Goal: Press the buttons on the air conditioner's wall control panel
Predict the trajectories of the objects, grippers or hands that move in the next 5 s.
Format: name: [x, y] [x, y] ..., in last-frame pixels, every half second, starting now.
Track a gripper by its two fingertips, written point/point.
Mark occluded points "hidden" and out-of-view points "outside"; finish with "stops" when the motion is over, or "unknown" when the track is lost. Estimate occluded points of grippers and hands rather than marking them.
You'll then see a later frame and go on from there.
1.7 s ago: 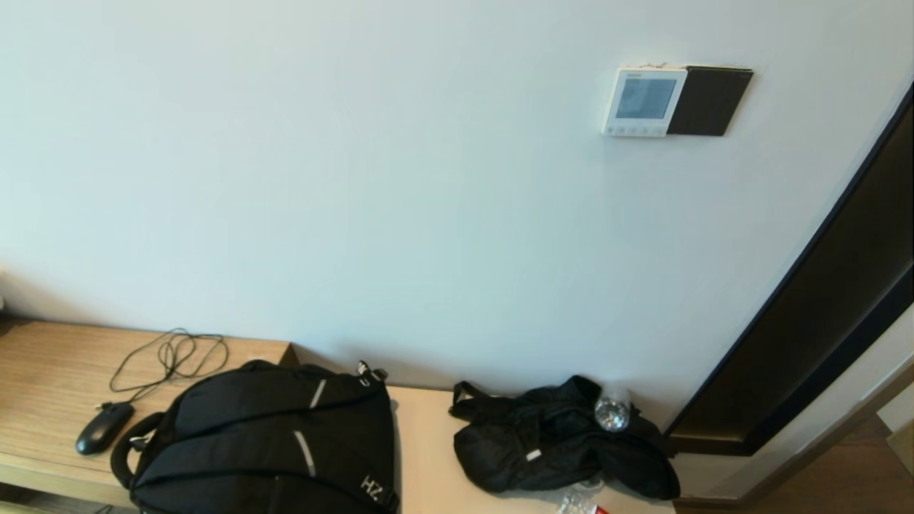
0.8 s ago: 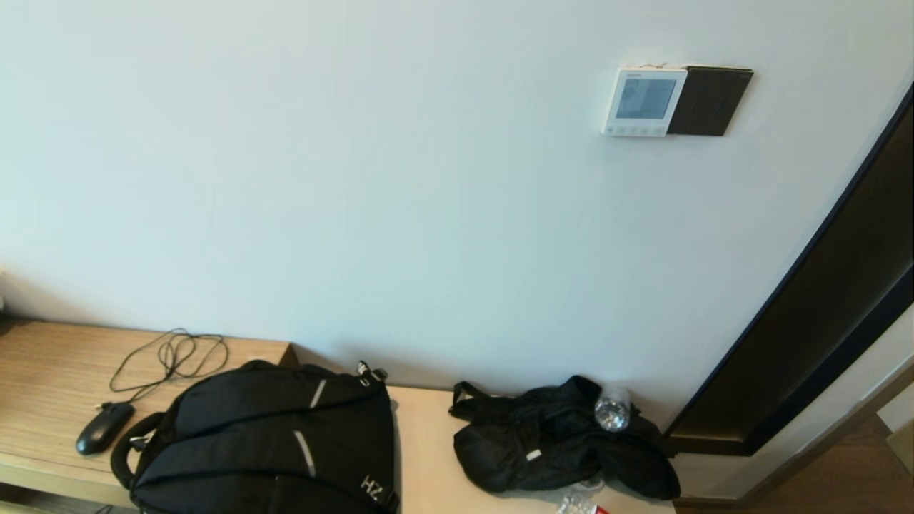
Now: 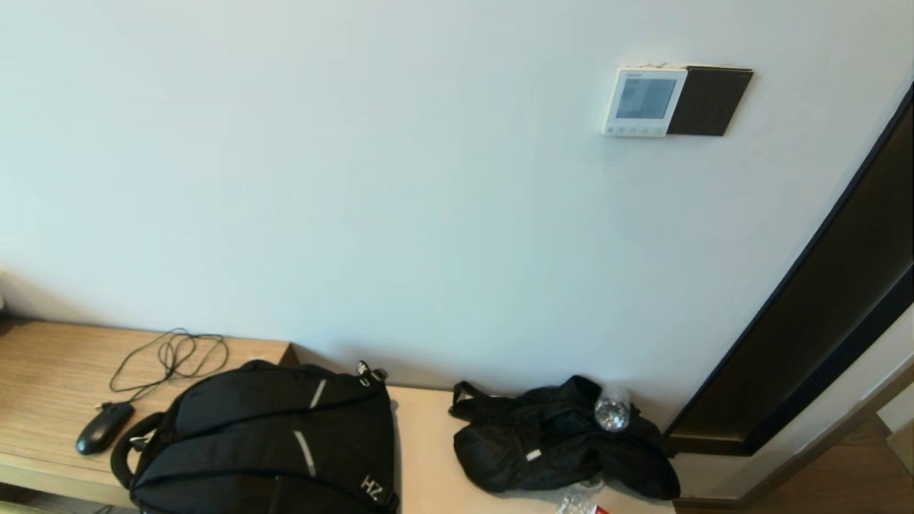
robot's right gripper: outside outside outside outside [878, 229]/[882, 228] [780, 159]/[783, 158] [731, 133]/[733, 133] [700, 133]/[702, 133] [673, 137]/[675, 137] [668, 126]/[671, 126] [663, 124]/[666, 124]

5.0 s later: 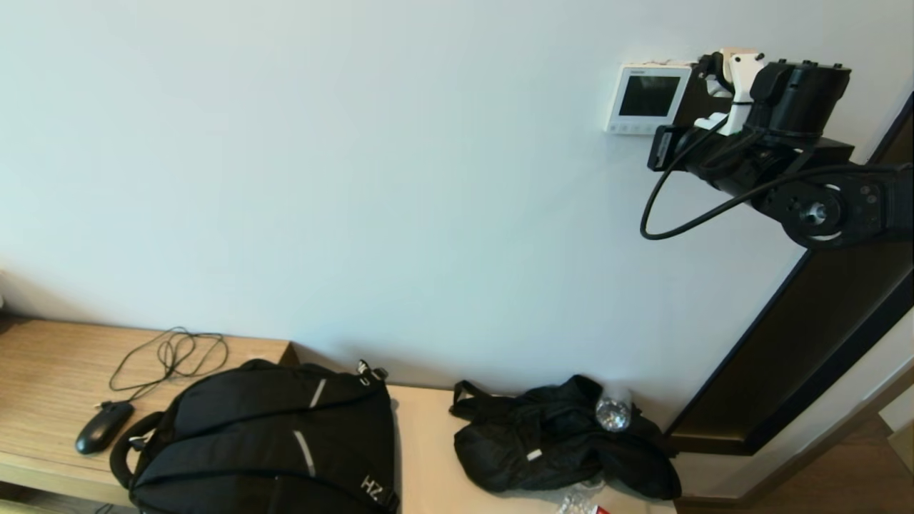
robot's right gripper: [663, 124]/[666, 124] [660, 127]/[662, 126] [646, 133]/[649, 133] stops

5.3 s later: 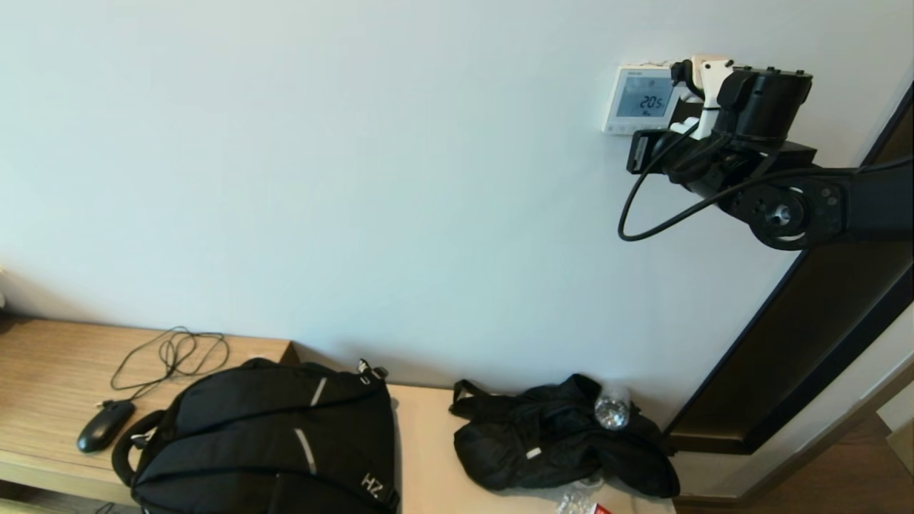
robot's right gripper: [645, 129]/[647, 128] [646, 128]/[649, 128] [645, 127]/[647, 127] [649, 126]/[651, 125] [700, 116]/[703, 116] [832, 150]/[836, 149] [881, 317]/[885, 316] [895, 465]/[899, 464] outside outside outside

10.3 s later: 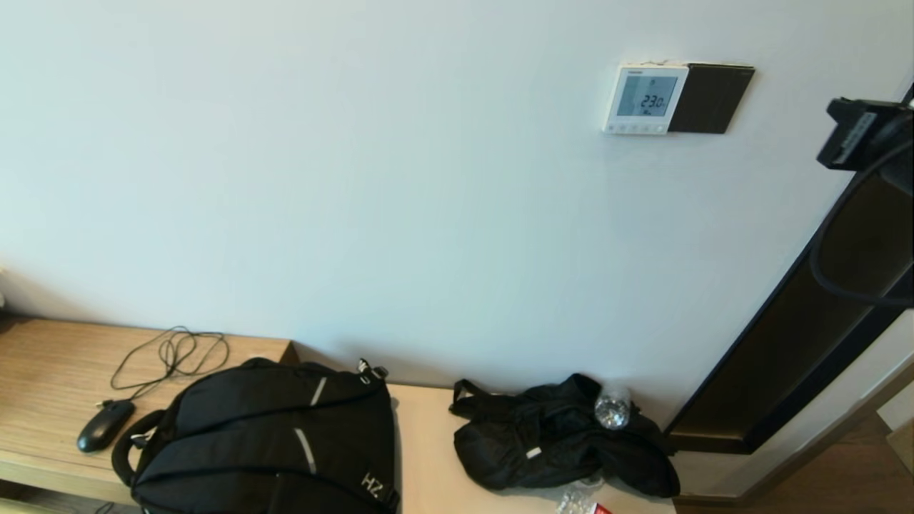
robot's right gripper: [832, 97]/[836, 97] [684, 94]/[687, 94] [656, 119]/[658, 119] [653, 124]/[656, 124] [656, 124]/[659, 124] [662, 123]/[665, 123] [660, 125]/[663, 125] [674, 120]/[677, 120] [762, 145]/[765, 145] [893, 327]/[897, 327] outside

